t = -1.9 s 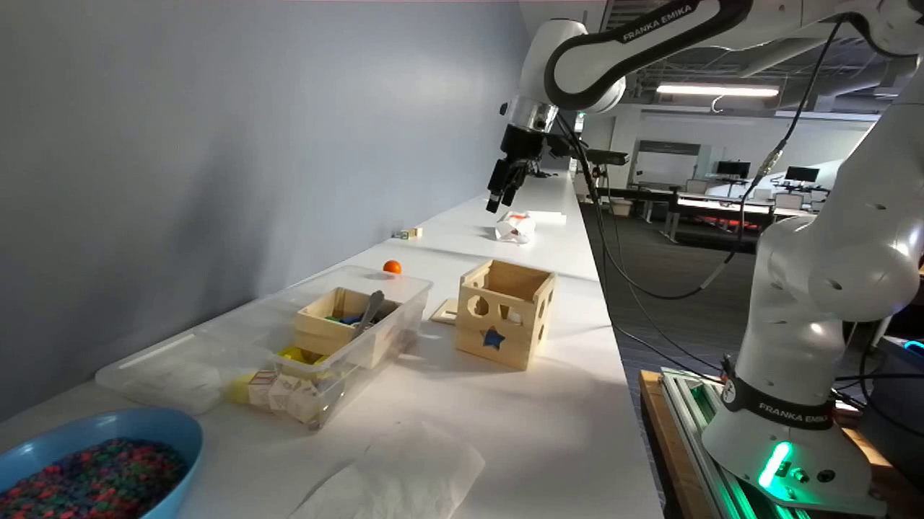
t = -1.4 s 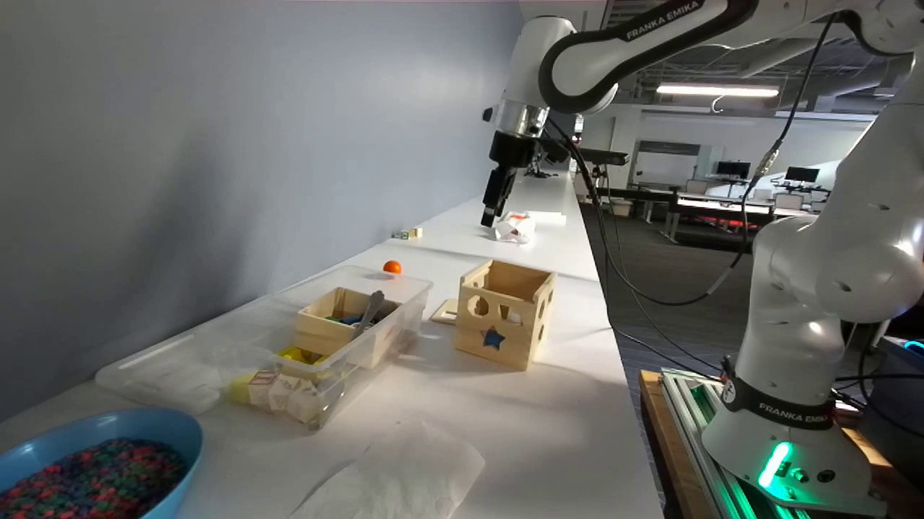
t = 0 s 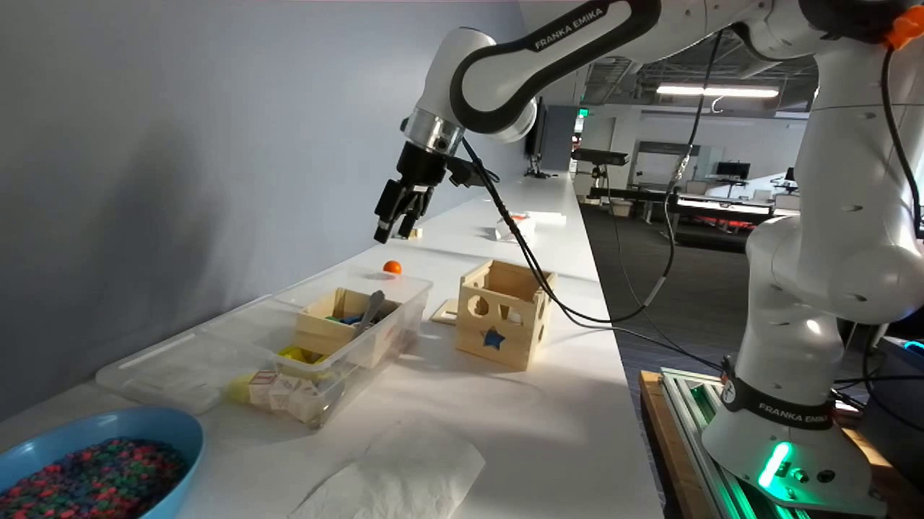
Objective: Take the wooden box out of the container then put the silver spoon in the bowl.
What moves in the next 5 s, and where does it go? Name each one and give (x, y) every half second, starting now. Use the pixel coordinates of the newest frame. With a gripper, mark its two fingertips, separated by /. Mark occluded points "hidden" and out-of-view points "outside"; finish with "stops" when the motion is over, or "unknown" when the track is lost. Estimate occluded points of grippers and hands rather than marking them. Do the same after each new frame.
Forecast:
small wooden box: (349, 327) (349, 327) (349, 327) (349, 327) (349, 324) (351, 324) (351, 326) (351, 326) (350, 326) (348, 327) (344, 290)
silver spoon: (351, 342) (351, 342) (351, 342) (351, 342) (346, 342) (336, 343) (333, 343) (333, 343) (332, 343) (328, 342) (308, 354)
gripper: (403, 235)/(380, 240) (404, 238)/(382, 244) (412, 262)/(391, 271) (407, 273)/(387, 285) (394, 285)/(372, 297) (380, 276)/(355, 287) (381, 267)/(355, 274) (380, 282)/(360, 290) (381, 297)/(368, 305) (380, 307)/(379, 308) (377, 274)/(375, 275)

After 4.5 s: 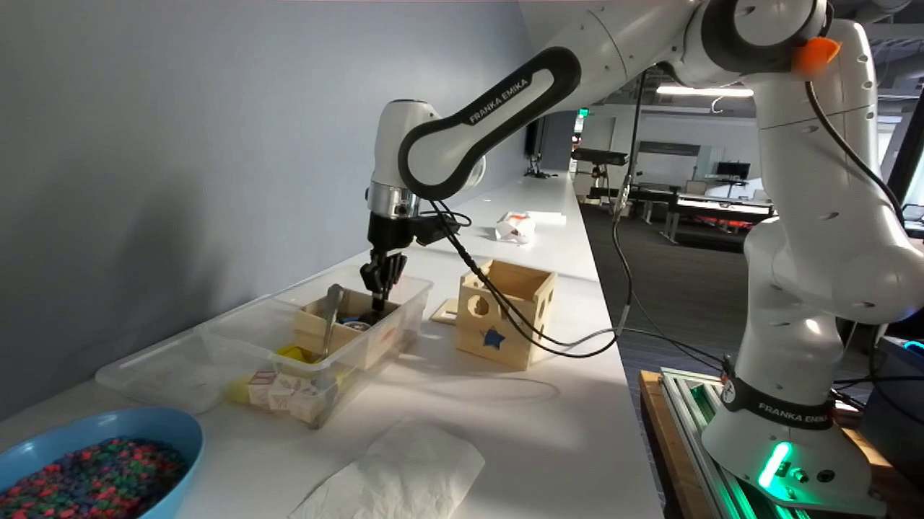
small wooden box: (348, 327) (344, 286) (347, 238) (368, 216) (387, 215) (405, 226) (423, 244) (428, 261) (425, 279) (423, 290) (422, 299)
silver spoon: (328, 342) (309, 355) (318, 370) stops
wooden letter block: (306, 402) (305, 396) (312, 379) stops
gripper: (380, 307)/(379, 308) (376, 270)/(375, 271) (378, 227)/(376, 227) (395, 210)/(393, 210) (410, 207)/(408, 207) (433, 218)/(432, 219) (452, 236)/(451, 236) (452, 243)/(451, 244) (448, 263)/(446, 264) (444, 274)/(441, 276) (447, 256)/(433, 263)

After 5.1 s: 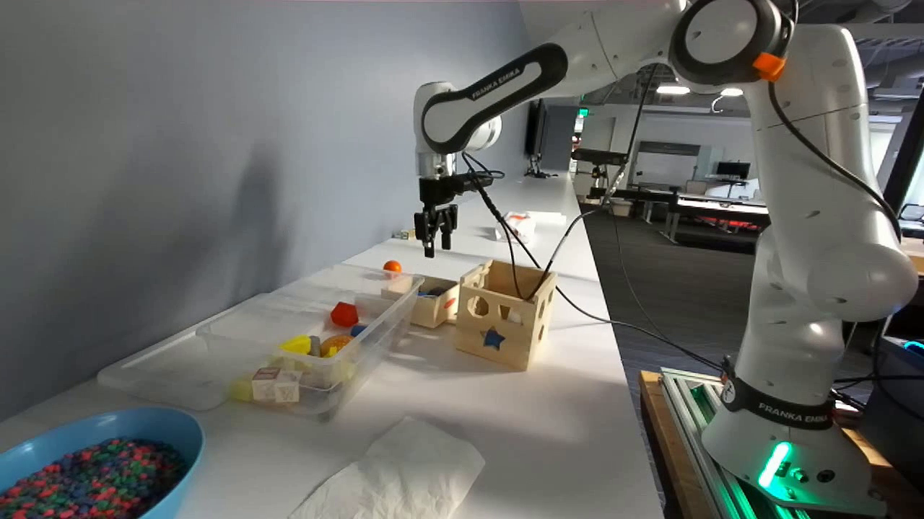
gripper: (447, 249)/(431, 256) (438, 207)/(420, 209) (435, 220)/(420, 224) (435, 220)/(420, 224) (412, 222)/(405, 225) (379, 244)/(384, 249) (369, 256)/(372, 262) (368, 258)/(370, 264) (360, 291)/(361, 302) (355, 304)/(356, 320) (355, 312)/(358, 330)

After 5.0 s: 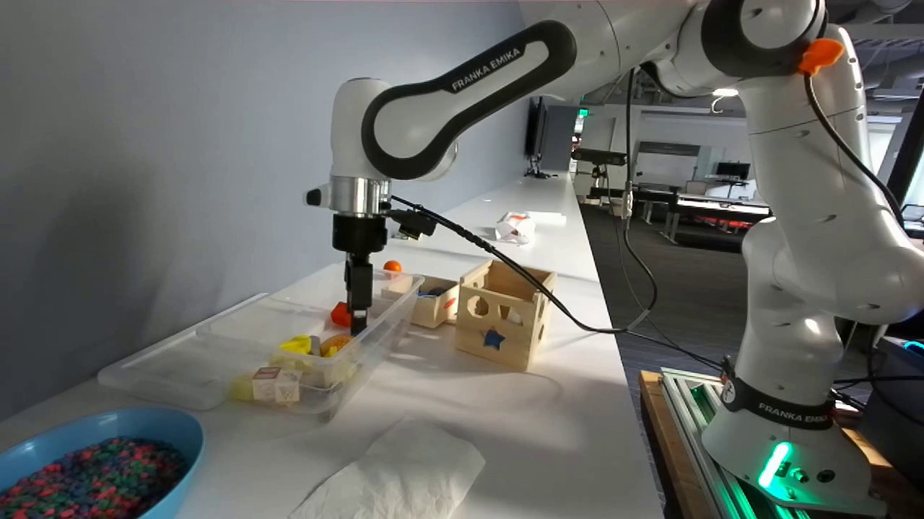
wooden letter block: (312, 378) (312, 378) (313, 379) (311, 385) (306, 390) (314, 375) (331, 347) (327, 302) (355, 310) hidden hidden
gripper: (355, 312)/(358, 330) (352, 321)/(356, 340) (350, 339)/(354, 361) (344, 362)/(339, 390) (343, 374)/(339, 407) (330, 375)/(328, 390) (321, 343)/(317, 355) (312, 298)/(307, 307) (342, 304)/(337, 313) (367, 322)/(359, 339) (352, 326)/(346, 355)

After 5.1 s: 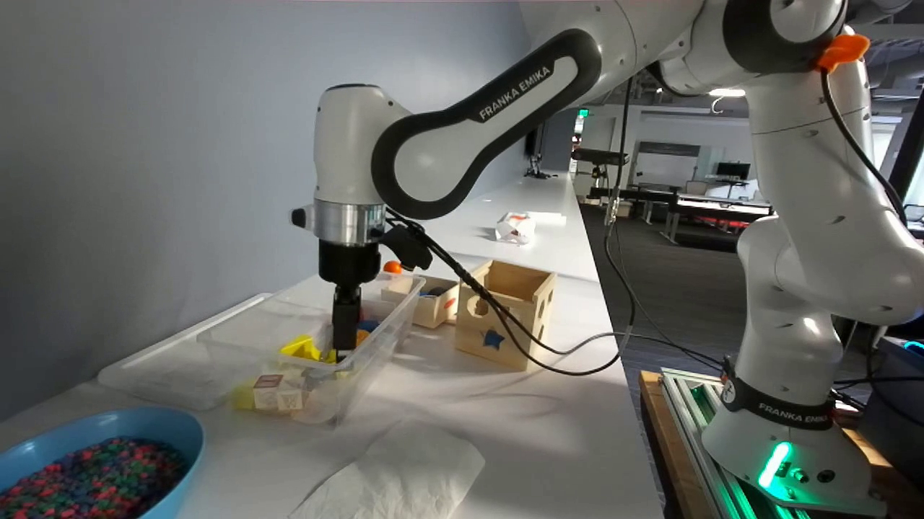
gripper: (348, 334)/(344, 365) (329, 371)/(328, 406) (310, 376)/(308, 398) (293, 361)/(293, 364) (290, 335)/(289, 337) (312, 320)/(311, 323) (321, 343)/(316, 365) (306, 330)/(294, 364) (302, 332)/(291, 366) (297, 342)/(286, 377) (290, 349)/(284, 367)

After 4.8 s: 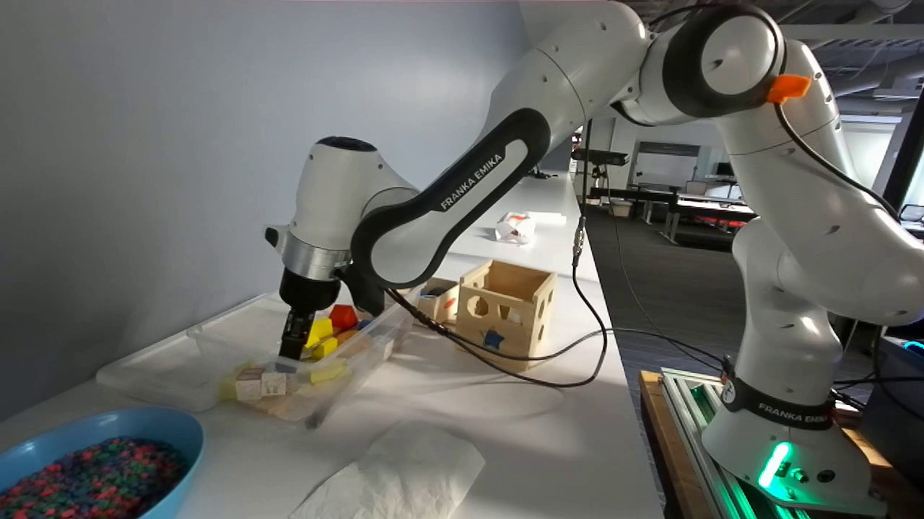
silver spoon: (319, 376) (318, 376) (318, 376) (320, 378) (321, 378) (318, 377) (315, 364) (309, 336) (296, 301) (262, 294) (231, 298)
gripper: (293, 347)/(285, 372) (290, 355)/(288, 360) (294, 354)/(290, 364) (296, 336)/(291, 366) (303, 347)/(312, 381) (301, 350)/(309, 385) (287, 361)/(291, 389) (282, 356)/(281, 363) (274, 308)/(274, 308) (231, 293)/(231, 293) (202, 319)/(202, 319)

